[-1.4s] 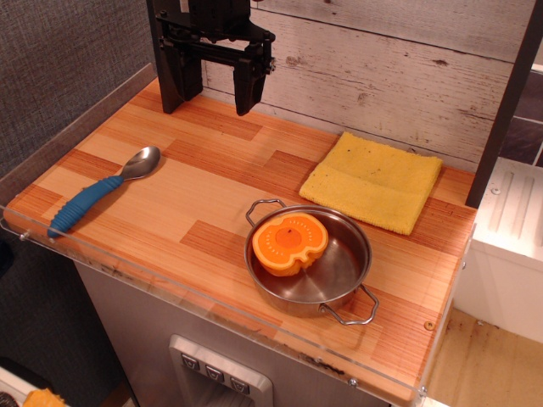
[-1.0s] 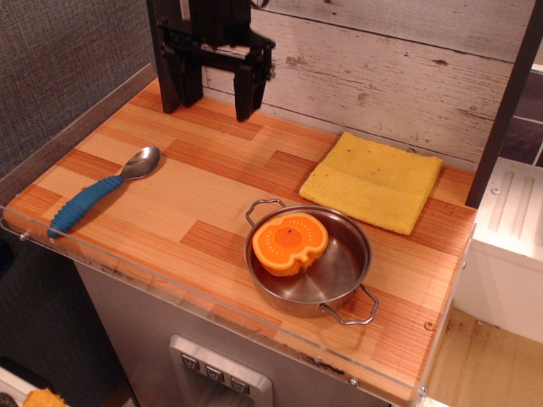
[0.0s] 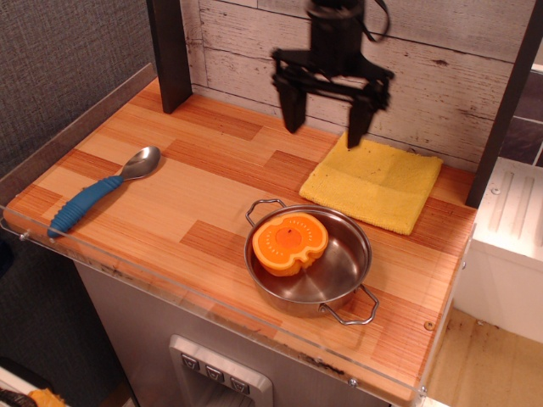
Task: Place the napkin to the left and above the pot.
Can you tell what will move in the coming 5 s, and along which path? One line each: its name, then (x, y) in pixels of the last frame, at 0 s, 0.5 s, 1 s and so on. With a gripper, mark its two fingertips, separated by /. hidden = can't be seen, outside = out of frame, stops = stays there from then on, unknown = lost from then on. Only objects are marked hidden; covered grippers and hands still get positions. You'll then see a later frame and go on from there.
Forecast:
yellow napkin: (373, 182) (373, 182) (373, 182) (373, 183) (373, 183) (340, 171) (272, 154) (239, 144) stops
black robot gripper: (293, 131)/(352, 148) (313, 154)/(371, 170) (333, 174)/(389, 191) (339, 184)/(392, 203) (339, 184)/(392, 203) (307, 174)/(359, 191) (241, 156)/(288, 171) (210, 145)/(254, 159) (210, 144)/(254, 157) (207, 121)/(252, 133) (200, 83)/(249, 96)

